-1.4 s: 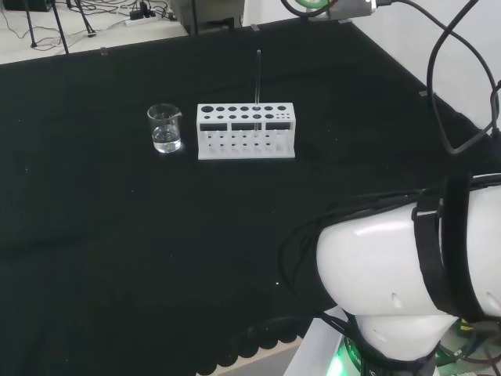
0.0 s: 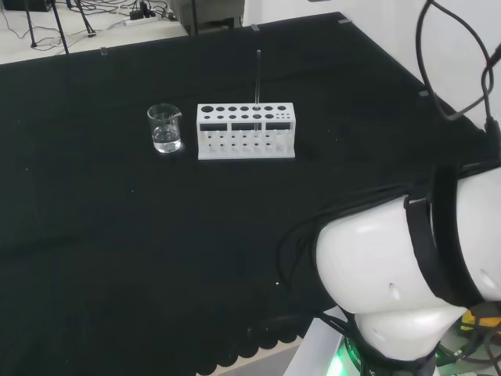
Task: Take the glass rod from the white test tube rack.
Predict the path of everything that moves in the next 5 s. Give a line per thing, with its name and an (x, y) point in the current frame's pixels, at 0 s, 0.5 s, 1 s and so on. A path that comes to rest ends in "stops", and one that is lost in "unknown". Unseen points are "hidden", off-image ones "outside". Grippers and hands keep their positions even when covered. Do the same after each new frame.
robot's hand: outside outside outside outside outside (250, 31) (247, 44) (253, 57) (257, 59) (252, 63) (252, 61)

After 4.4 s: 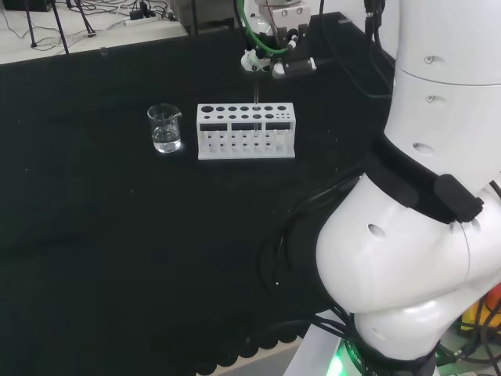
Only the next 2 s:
clear glass rod: (257, 96) (254, 95) (256, 79) (263, 57) (259, 46)
robot's hand: (252, 63) (253, 63) (250, 41) (259, 13) outside

